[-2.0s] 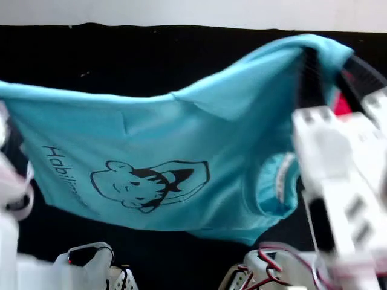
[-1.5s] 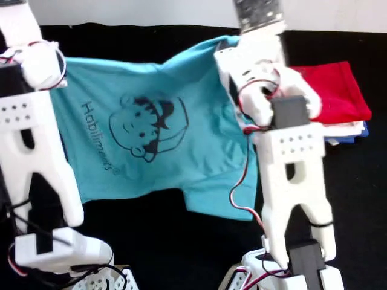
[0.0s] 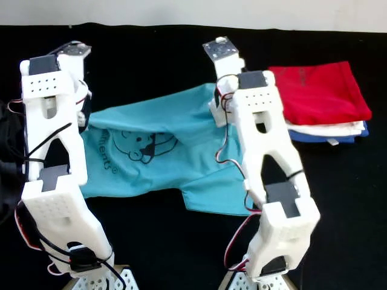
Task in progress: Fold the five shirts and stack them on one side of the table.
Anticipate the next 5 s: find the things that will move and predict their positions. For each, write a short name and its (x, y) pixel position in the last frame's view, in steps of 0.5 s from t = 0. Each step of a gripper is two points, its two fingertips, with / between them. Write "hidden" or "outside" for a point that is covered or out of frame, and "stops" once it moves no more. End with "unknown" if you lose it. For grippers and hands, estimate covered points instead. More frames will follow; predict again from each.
turquoise T-shirt: (169, 150) (169, 153) (169, 156) (169, 158) (169, 159) (166, 159) stops
left gripper: (86, 128)/(82, 125) (88, 151)/(84, 148) (90, 174)/(86, 171) (91, 186)/(87, 183) (91, 187)/(87, 184) (77, 160)/(64, 158) (71, 147)/(57, 146) (72, 149)/(60, 147) (73, 152)/(64, 150) (75, 155)/(68, 153) (74, 153)/(68, 151)
right gripper: (220, 115)/(226, 113) (225, 137)/(231, 135) (230, 159)/(237, 157) (232, 171)/(238, 169) (234, 180)/(240, 178) (234, 170)/(246, 167) (229, 155)/(244, 151) (225, 160)/(239, 156) (221, 170)/(234, 166) (217, 180)/(229, 175) (212, 185)/(221, 181)

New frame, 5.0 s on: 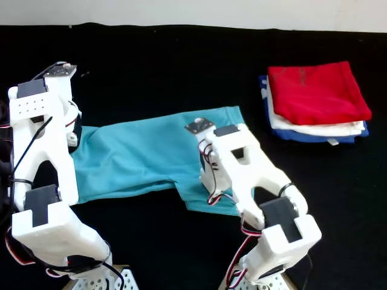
left gripper: (74, 153)/(68, 151) (74, 153)/(68, 151) (74, 153)/(68, 151) (79, 137)/(69, 137) (90, 134)/(82, 133) (87, 133)/(80, 131) (72, 136)/(65, 134) (72, 154)/(65, 153) (90, 184)/(82, 183) (90, 188)/(83, 188) (90, 188)/(83, 188)
right gripper: (212, 185)/(221, 181) (227, 180)/(232, 178) (239, 181)/(244, 179) (241, 170)/(251, 167) (220, 146)/(234, 141) (227, 129)/(235, 127) (228, 118)/(237, 116) (223, 128)/(234, 125) (210, 178)/(223, 172) (208, 205)/(220, 197) (207, 210)/(220, 201)

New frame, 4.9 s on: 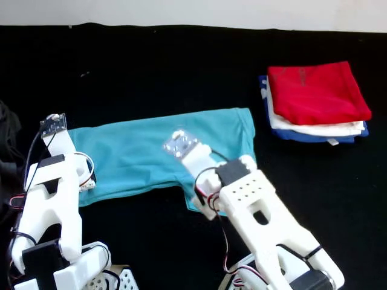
right gripper: (208, 209)/(221, 200) (205, 212)/(216, 203) (203, 211)/(211, 204) (204, 209)/(214, 202) (201, 210)/(212, 202) (207, 204)/(215, 198) (212, 204)/(222, 198) (215, 205)/(227, 198) (212, 216)/(225, 207) (211, 222)/(223, 213) (215, 217)/(222, 211)

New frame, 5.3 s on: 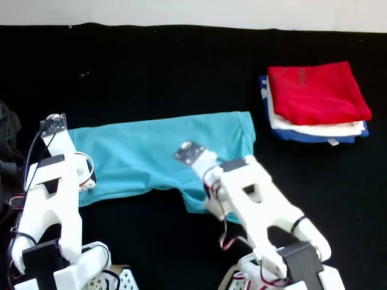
turquoise T-shirt: (166, 161) (162, 157) (158, 153) (158, 153) (158, 153) (158, 153) (158, 153) (158, 153) (158, 153) (137, 154) (116, 155)
left gripper: (90, 188)/(83, 188) (90, 188)/(83, 188) (90, 188)/(83, 188) (90, 188)/(83, 188) (90, 188)/(83, 188) (90, 188)/(83, 188) (83, 174)/(68, 181) (84, 168)/(62, 173) (85, 167)/(64, 172) (51, 162)/(45, 164) (51, 150)/(45, 152)
right gripper: (219, 211)/(224, 207) (217, 162)/(223, 159) (216, 115)/(224, 112) (200, 132)/(209, 127) (183, 149)/(194, 143) (189, 146)/(201, 140) (207, 131)/(219, 126) (216, 137)/(229, 131) (226, 140)/(238, 135) (266, 152)/(277, 149) (259, 182)/(267, 181)

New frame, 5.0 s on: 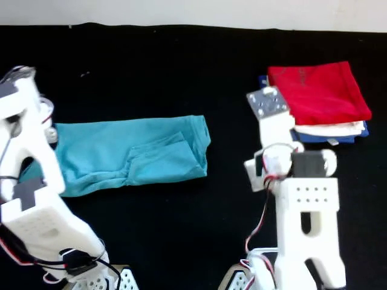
turquoise T-shirt: (116, 155) (144, 151) (154, 149) (165, 147) stops
left gripper: (51, 150)/(45, 152) (124, 131)/(117, 131) (159, 130)/(151, 129) (194, 129)/(184, 128) (164, 141)/(157, 138) (186, 167)/(180, 163) (175, 158)/(169, 154) (161, 155)/(155, 152) (150, 157)/(143, 154) (138, 158)/(132, 156) (122, 172)/(115, 171)
right gripper: (259, 182)/(267, 181) (265, 224)/(272, 223) (269, 227)/(275, 227) (272, 230)/(279, 230) (273, 230)/(279, 231) (273, 230)/(279, 231) (273, 230)/(279, 231) (273, 230)/(279, 231) (273, 230)/(279, 231) (273, 230)/(279, 231) (267, 226)/(275, 225)

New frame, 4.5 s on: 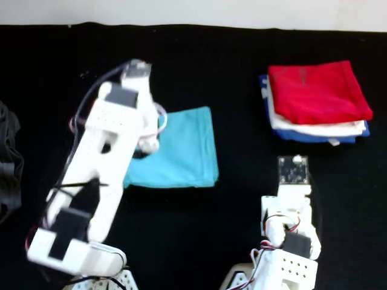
turquoise T-shirt: (166, 150) (166, 150) (165, 150) (165, 150) (165, 150) (165, 149) (166, 147) (167, 146) (219, 118) (270, 89) (286, 89)
left gripper: (138, 158)/(132, 156) (122, 172)/(115, 171) (105, 185)/(98, 185) (88, 198)/(82, 200) (92, 202)/(86, 204) stops
right gripper: (273, 230)/(279, 231) (267, 226)/(275, 225) (262, 221)/(271, 219) (256, 216)/(267, 213) (211, 170)/(231, 166) (186, 148)/(213, 142) (175, 142)/(207, 134) (185, 136)/(193, 134) (228, 111)/(236, 109) (271, 86)/(278, 84) (293, 87)/(300, 85)

